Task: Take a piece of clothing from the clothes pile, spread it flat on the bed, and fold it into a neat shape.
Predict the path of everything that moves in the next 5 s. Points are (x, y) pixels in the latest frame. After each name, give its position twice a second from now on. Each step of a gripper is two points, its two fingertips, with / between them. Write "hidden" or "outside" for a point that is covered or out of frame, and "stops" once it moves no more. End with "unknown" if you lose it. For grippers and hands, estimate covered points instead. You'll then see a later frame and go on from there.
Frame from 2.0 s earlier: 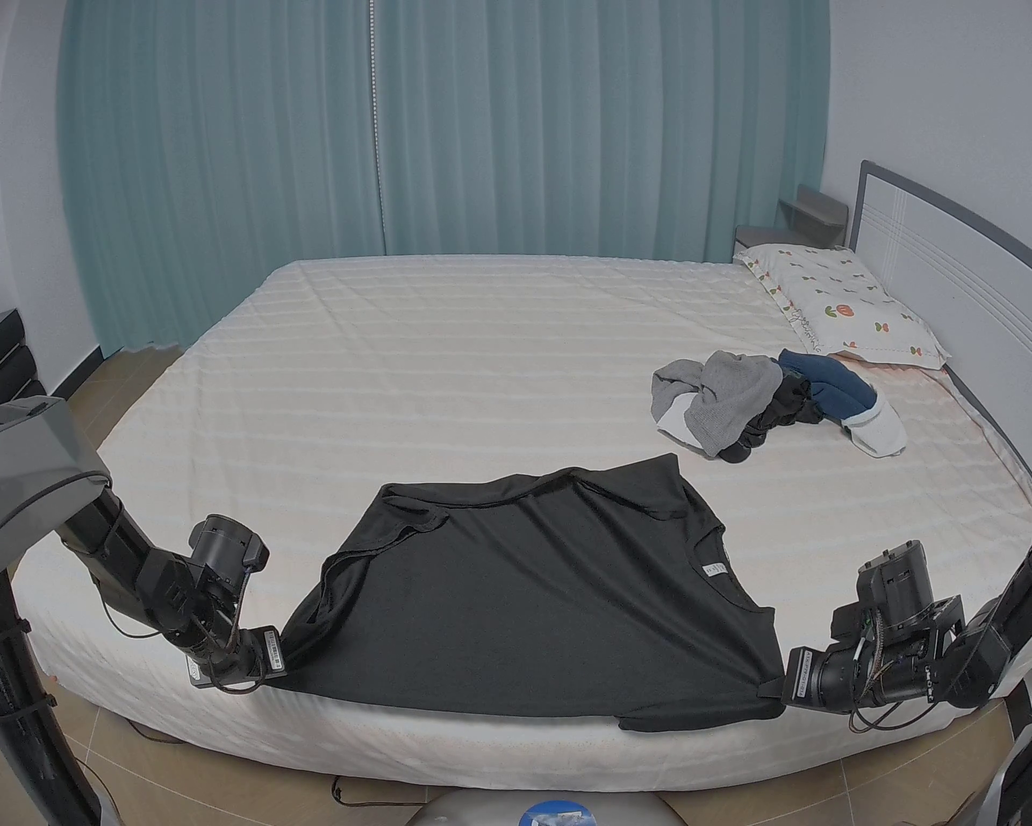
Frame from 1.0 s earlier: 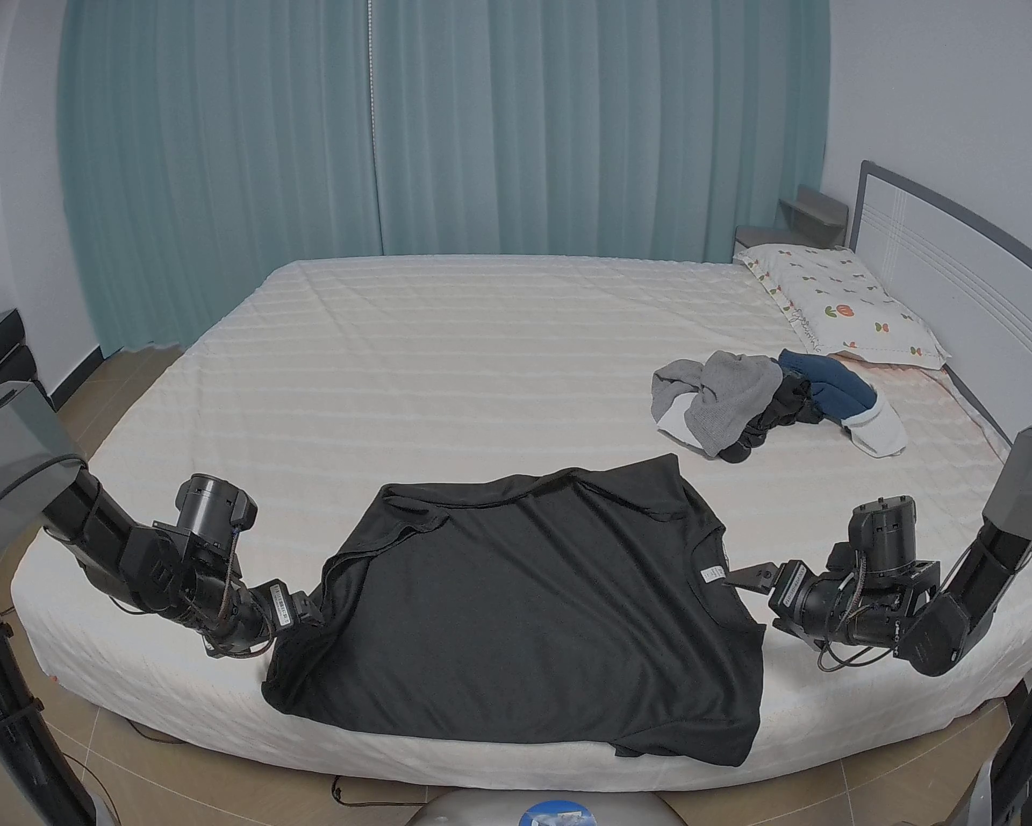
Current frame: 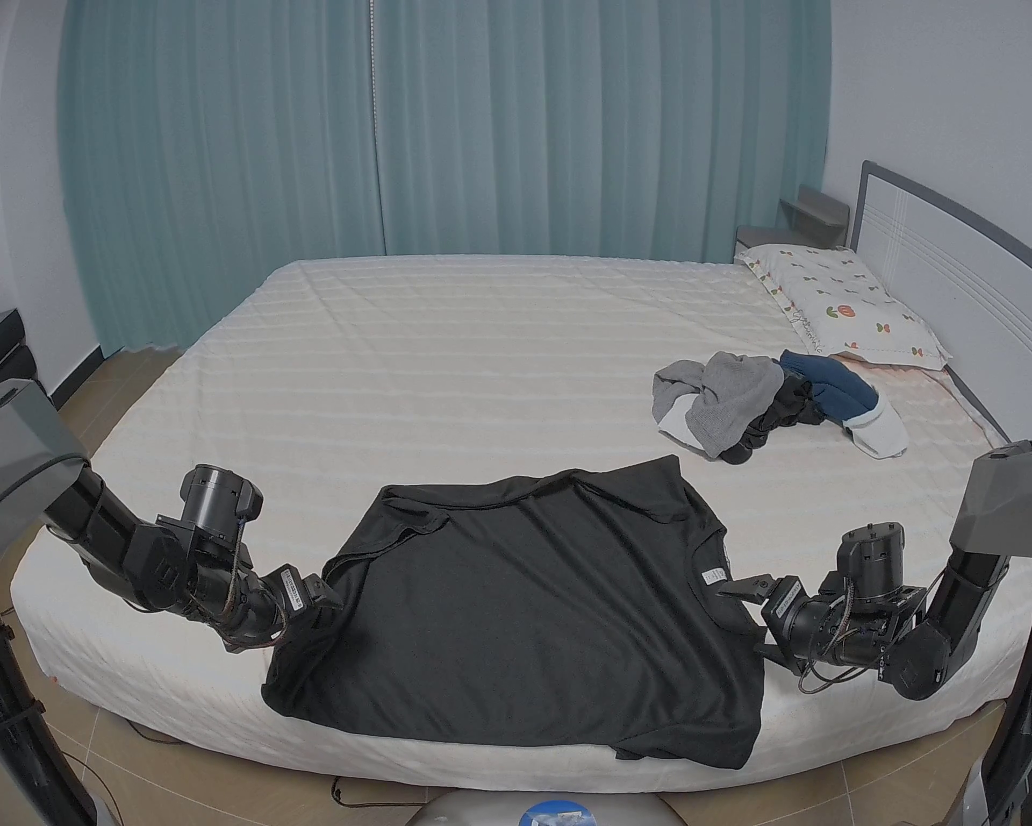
black T-shirt: (535, 615) (535, 632) (534, 649) stops
robot's left gripper: (271, 641)/(336, 605) (276, 629)/(339, 588) (304, 592)/(361, 542) (385, 572)/(445, 528) (430, 553)/(490, 512) (398, 533)/(451, 491) (337, 480)/(379, 433) (363, 494)/(404, 442) (427, 531)/(477, 482) (434, 546)/(487, 502) (382, 504)/(428, 459)

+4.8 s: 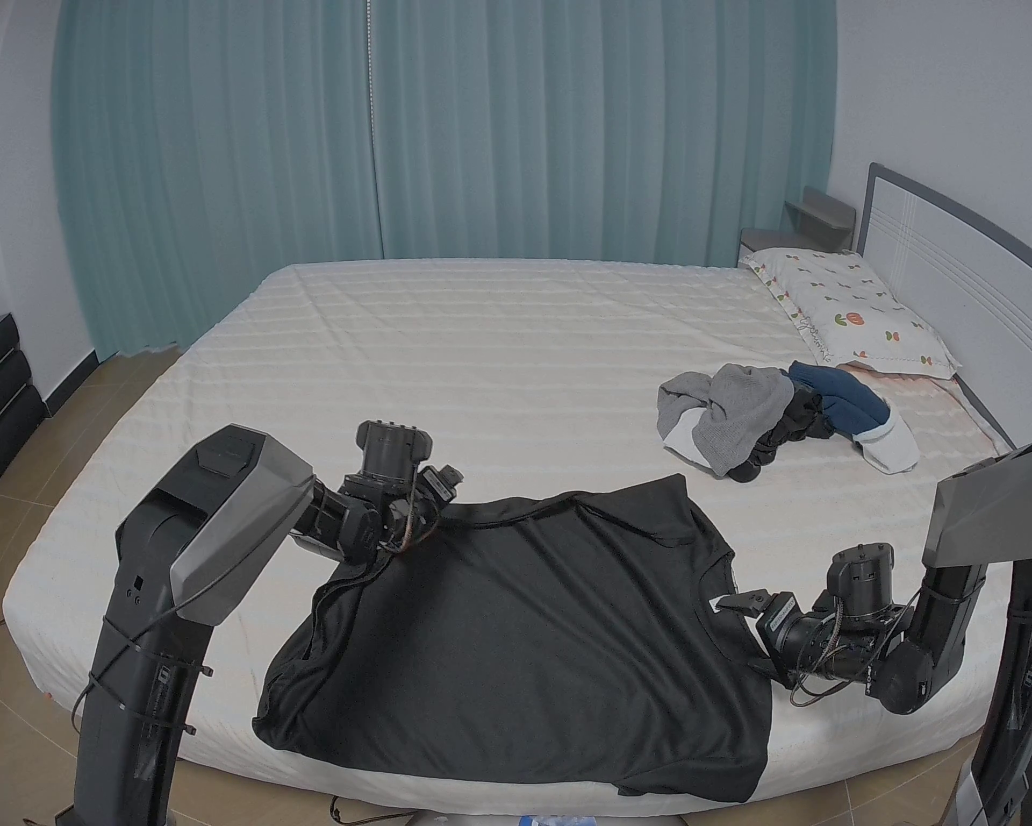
black T-shirt: (532, 647) (527, 644) (526, 644) (526, 644) (526, 644) (523, 641) (516, 636) stops
robot's left gripper: (408, 524)/(457, 480) (349, 484)/(391, 439) (320, 485)/(358, 437) (321, 508)/(363, 462) (330, 521)/(377, 481) (344, 489)/(346, 487) (321, 460)/(323, 458) (311, 452)/(313, 449) (306, 457)/(309, 454) (293, 487)/(329, 442) (299, 510)/(334, 459)
robot's right gripper: (722, 597)/(752, 653) (723, 597)/(752, 653) (723, 597)/(752, 654) (723, 598)/(752, 654) (722, 598)/(752, 654) (722, 597)/(752, 653) (722, 597)/(752, 653) (722, 597)/(752, 653) (724, 595)/(753, 651) (716, 544)/(747, 602) (667, 504)/(711, 552)

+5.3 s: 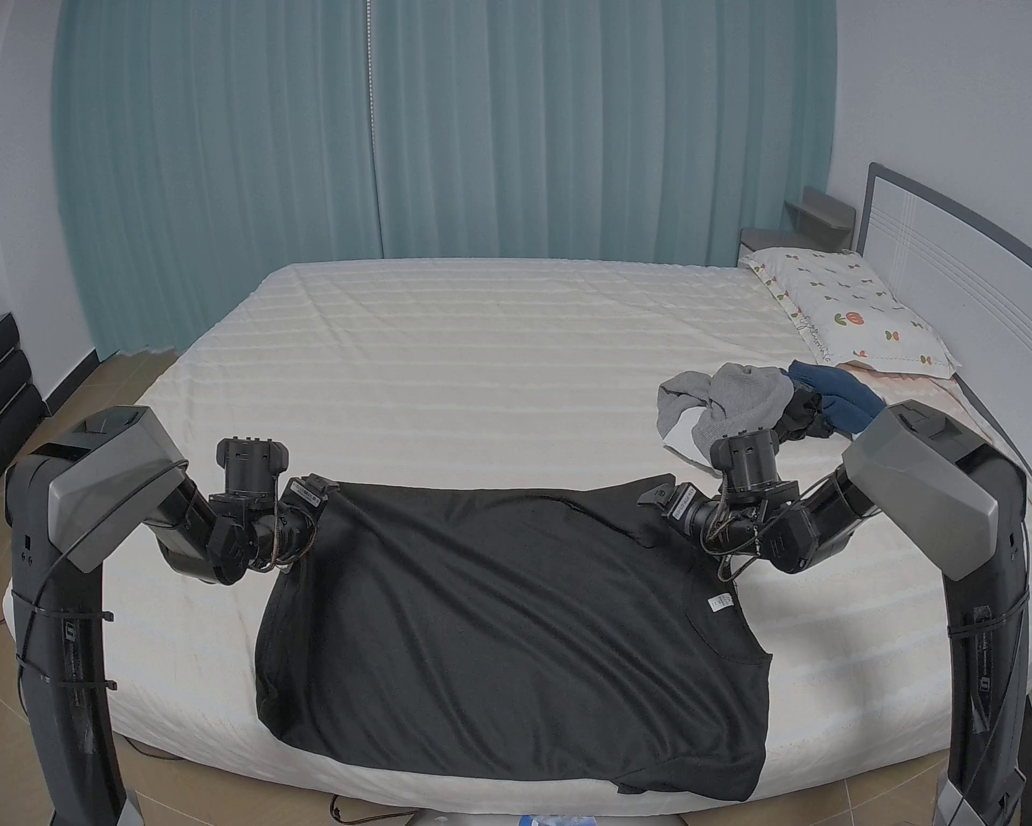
black T-shirt: (513, 639) (515, 636) (516, 635) (516, 636) (516, 636) (516, 636) (521, 625) (521, 624) (521, 624) (520, 613) (519, 598)
robot's left gripper: (304, 547)/(334, 489) (297, 560)/(324, 499) (295, 561)/(322, 501) stops
robot's right gripper: (645, 494)/(694, 536) (656, 498)/(659, 500) (674, 424)/(676, 426) (663, 438)/(707, 468) (677, 470)/(724, 498) (693, 487)/(703, 493) (712, 443)/(715, 444) (713, 447)/(719, 450) (701, 457)/(748, 486) (721, 515)/(768, 551) (743, 546)/(770, 598)

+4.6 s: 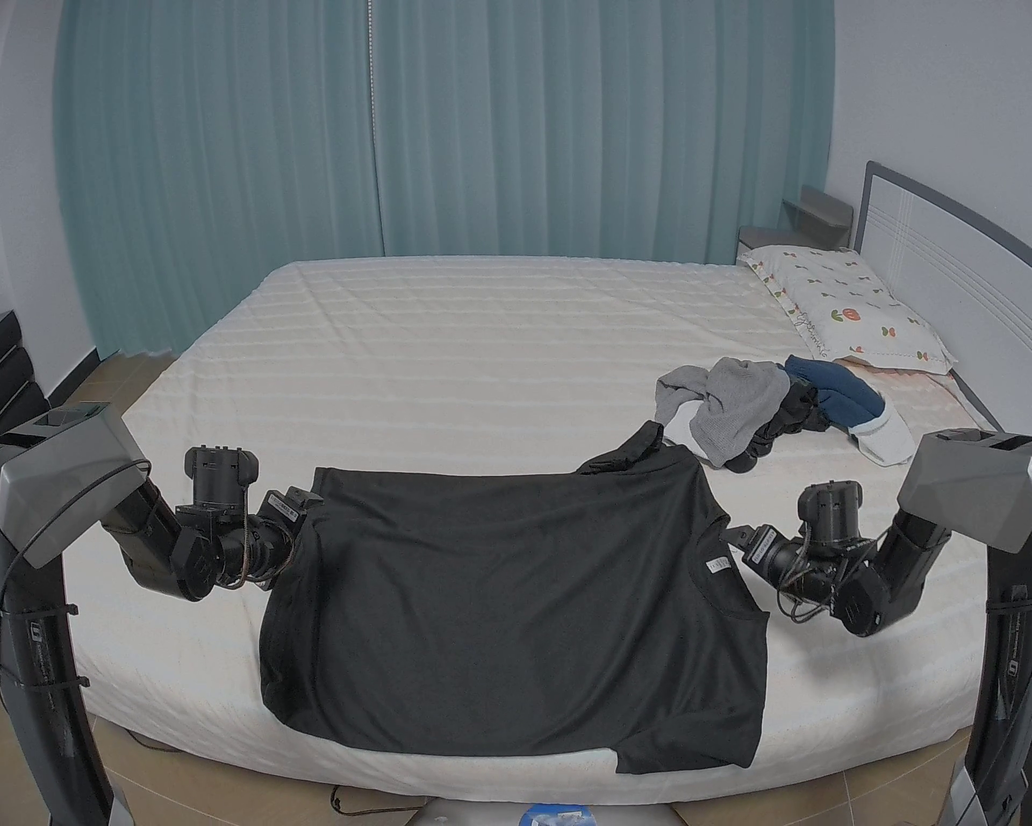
black T-shirt: (519, 610) (519, 595) stops
robot's left gripper: (290, 564)/(320, 503) (292, 568)/(323, 507) (300, 574)/(334, 515) (284, 573)/(331, 523) (258, 623)/(308, 583) (248, 656)/(304, 624) (269, 658)/(273, 656) (236, 667)/(239, 666) (229, 666)/(288, 648) (249, 663)/(308, 636) (279, 661)/(282, 659)
robot's right gripper: (727, 528)/(772, 566) (744, 556)/(770, 609) (744, 571)/(771, 622) (740, 585)/(767, 635) (737, 590)/(766, 639) stops

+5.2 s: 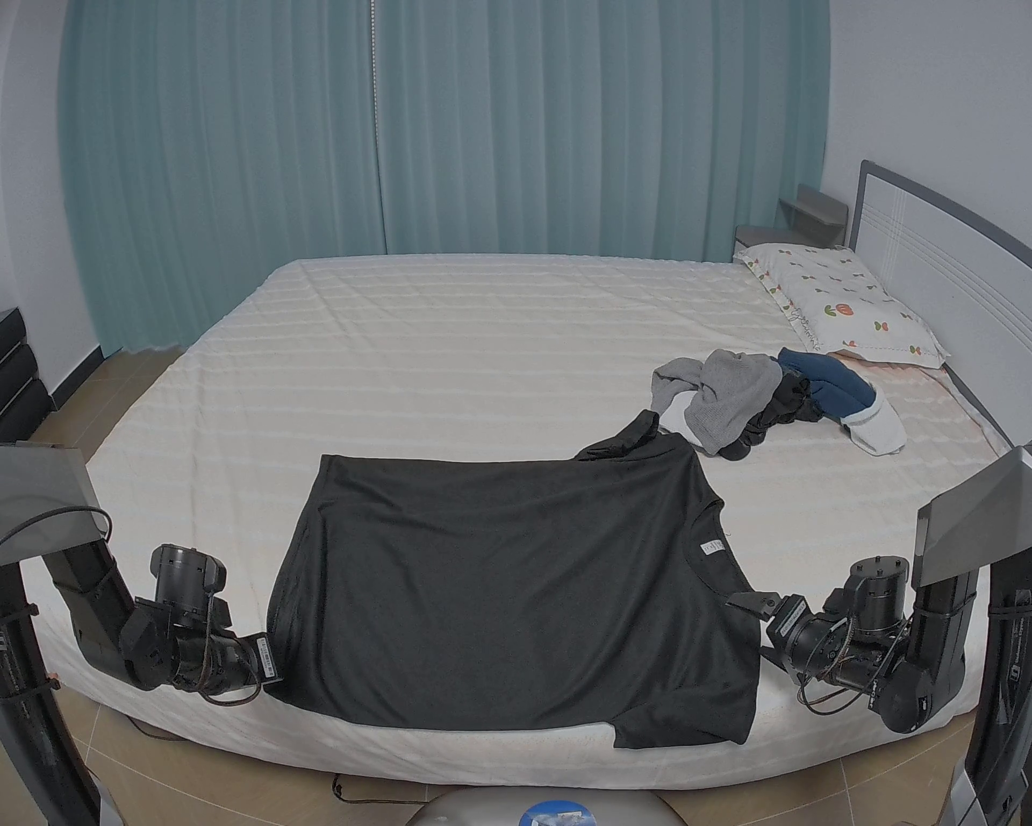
black T-shirt: (519, 589) (517, 590) (514, 591) (514, 592) (516, 592) (539, 595) (553, 610) (552, 633) stops
robot's left gripper: (273, 669)/(276, 668) (242, 673)/(246, 673) (233, 687)/(237, 687) (206, 676)/(271, 669) (209, 655)/(272, 639) (209, 650)/(271, 633) (225, 631)/(282, 599) (257, 576)/(308, 532) (302, 500)/(344, 451) (327, 495)/(366, 450) (334, 507)/(373, 464)
robot's right gripper: (734, 593)/(763, 642) (734, 593)/(763, 642) (734, 596)/(764, 645) (733, 599)/(763, 647) (739, 591)/(767, 640) (750, 577)/(777, 628) (752, 574)/(779, 625) (748, 580)/(774, 632) (746, 582)/(768, 637) stops

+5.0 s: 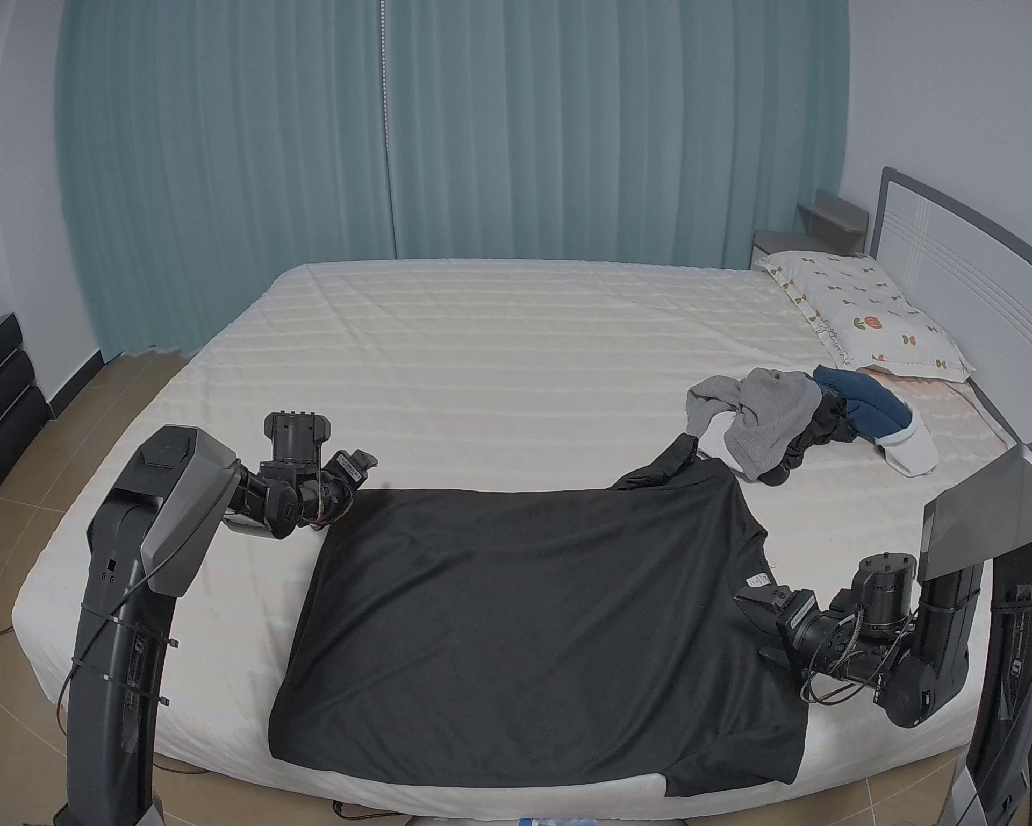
black T-shirt: (550, 634) (550, 634) (548, 631) (547, 629) (547, 631) (547, 631) (546, 624) (545, 611) (545, 584) (518, 584) (510, 589)
robot's left gripper: (334, 507)/(373, 464) (347, 491)/(351, 486) (332, 477)/(334, 475) (324, 475)/(326, 473) (311, 491)/(336, 464) (300, 507)/(336, 460) (291, 543)/(330, 489) (290, 610)/(329, 551) (291, 619)/(330, 559) (292, 613)/(332, 553) (252, 632)/(301, 588)

